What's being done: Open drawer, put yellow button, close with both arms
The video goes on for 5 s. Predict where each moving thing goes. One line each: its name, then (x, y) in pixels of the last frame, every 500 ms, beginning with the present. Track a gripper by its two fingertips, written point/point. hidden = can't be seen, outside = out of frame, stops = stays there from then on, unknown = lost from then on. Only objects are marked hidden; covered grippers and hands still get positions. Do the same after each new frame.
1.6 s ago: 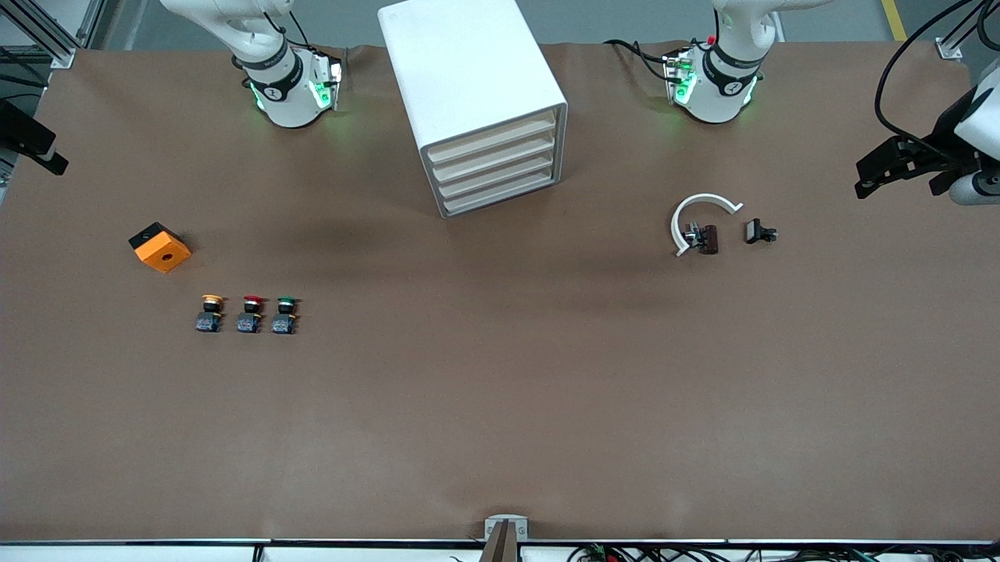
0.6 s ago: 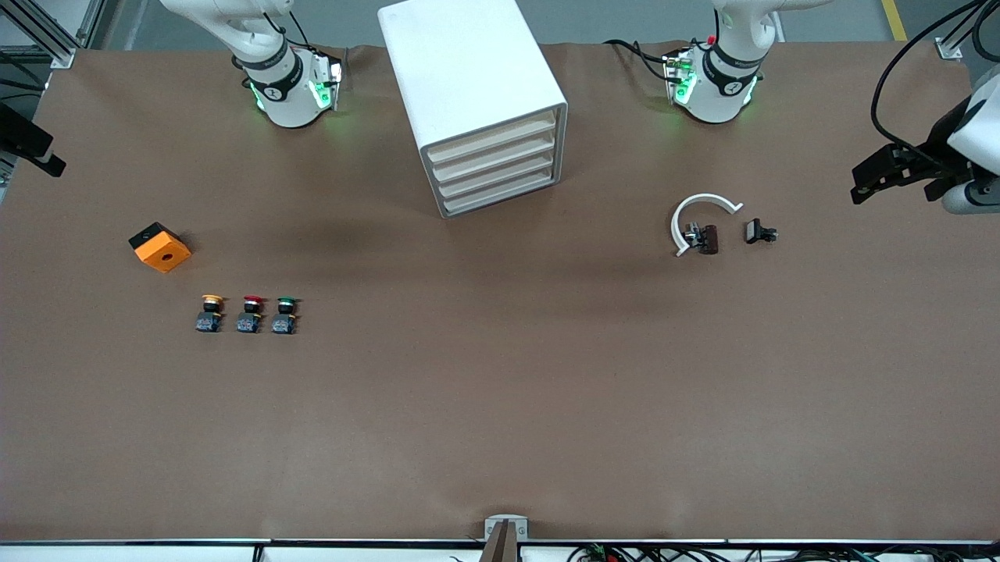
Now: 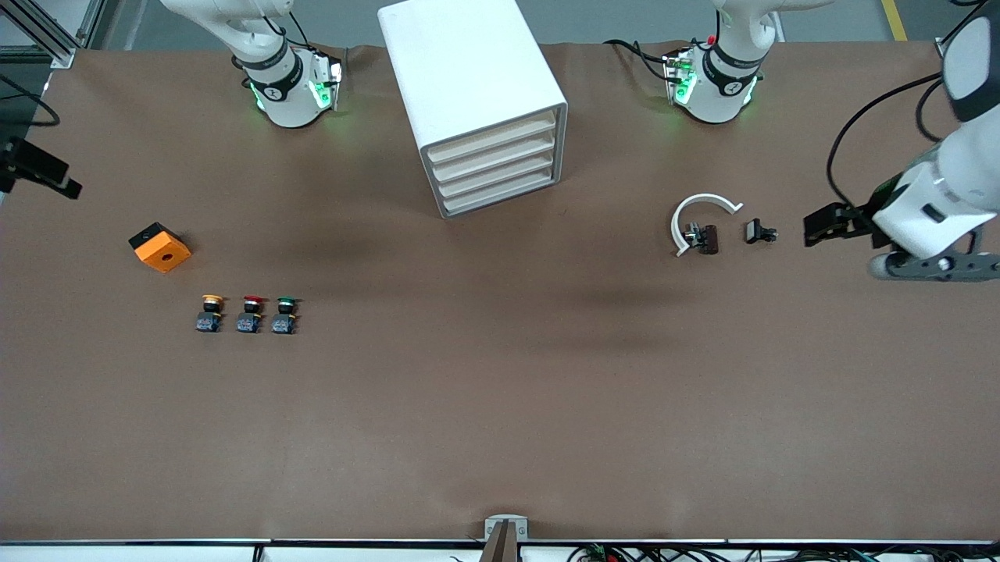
robot's left gripper: (809, 241)/(872, 242) (768, 263)/(827, 267) (680, 283)/(730, 277) (581, 290)/(622, 267) (515, 270)/(534, 228) (519, 224)/(529, 180) (501, 206)/(510, 162) (486, 210)/(494, 171) (488, 187)/(496, 151) (492, 181)/(494, 147) (488, 154)/(489, 135)
robot's right gripper: (12, 186)/(74, 192) (63, 232)/(119, 238) (51, 280)/(104, 286) (101, 319)/(148, 322) (139, 319)/(183, 318) (151, 321)/(195, 319) (178, 327)/(219, 324) (182, 325)/(223, 323) (180, 323)/(221, 322) (186, 320)/(222, 319) (198, 320)/(215, 319)

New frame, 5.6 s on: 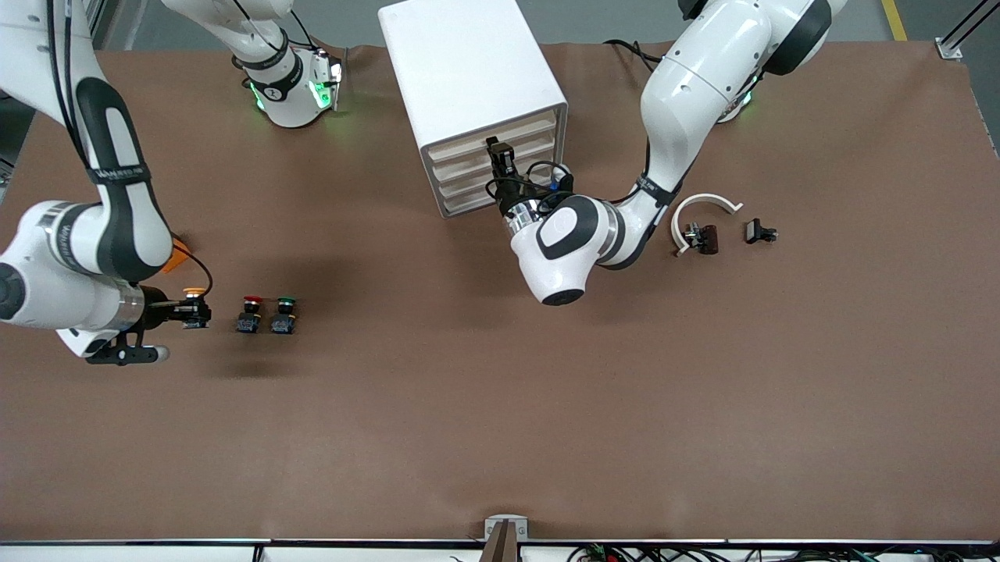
yellow push button: (194, 308) (218, 287) (295, 244) (376, 200) (441, 163) (480, 144) (504, 151) (509, 156) stops
white cabinet drawer: (492, 134) (495, 143) (498, 151) (500, 158) stops
robot's left gripper: (490, 143)/(489, 138) (495, 155)/(495, 150) (503, 182)/(502, 177) (506, 210)/(503, 193) (538, 258)/(531, 221) (591, 306)/(590, 259) (628, 330)/(635, 279) (621, 332)/(641, 286) (611, 333)/(646, 297) (585, 319)/(629, 293) (530, 283)/(575, 266)
robot's right gripper: (187, 315)/(205, 314) (210, 293)/(228, 297) (266, 255)/(285, 263) (372, 204)/(390, 216) (436, 165)/(453, 178) (469, 142)/(486, 154) (491, 153)/(506, 165) (496, 152)/(511, 165) (493, 142)/(523, 166) (464, 153)/(505, 180) (358, 209)/(409, 229)

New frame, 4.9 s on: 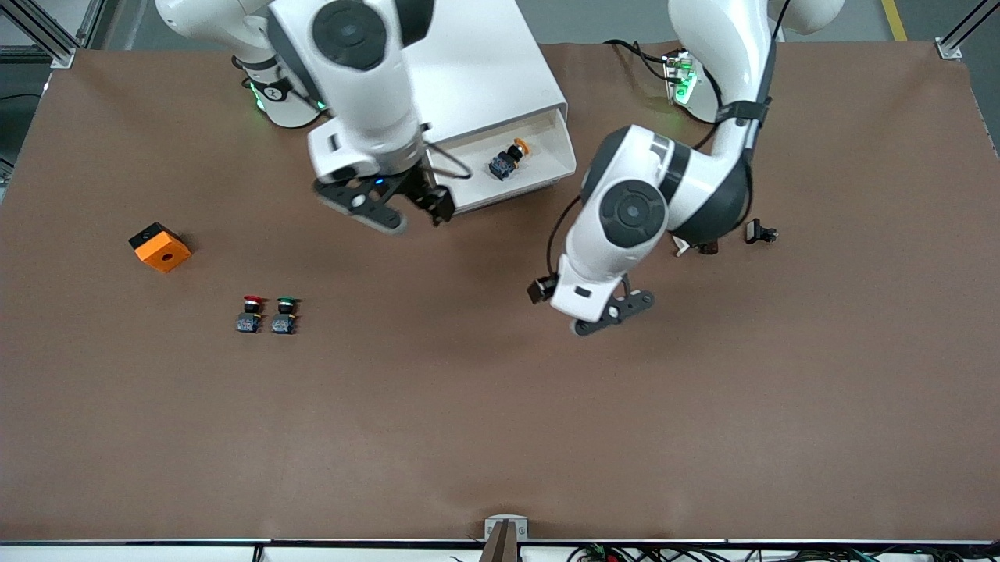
white cabinet drawer: (502, 162) (499, 156) (497, 150) (495, 145) (494, 140) stops
robot's left gripper: (542, 294)/(586, 275) (508, 240)/(552, 228) (481, 201)/(524, 190) (473, 167)/(516, 159) (468, 160)/(511, 151) (509, 227)/(552, 211) (619, 308)/(666, 288) (733, 314)/(789, 299) (795, 262)/(856, 253) (812, 171)/(876, 170) (830, 170)/(895, 165)
robot's right gripper: (384, 198)/(433, 220) (232, 241)/(289, 250) (102, 254)/(161, 255) (53, 244)/(111, 246) outside/(62, 229) outside/(45, 222) outside/(51, 194) (17, 181)/(79, 174) (32, 181)/(95, 174) (24, 165)/(91, 161) (22, 158)/(89, 155)

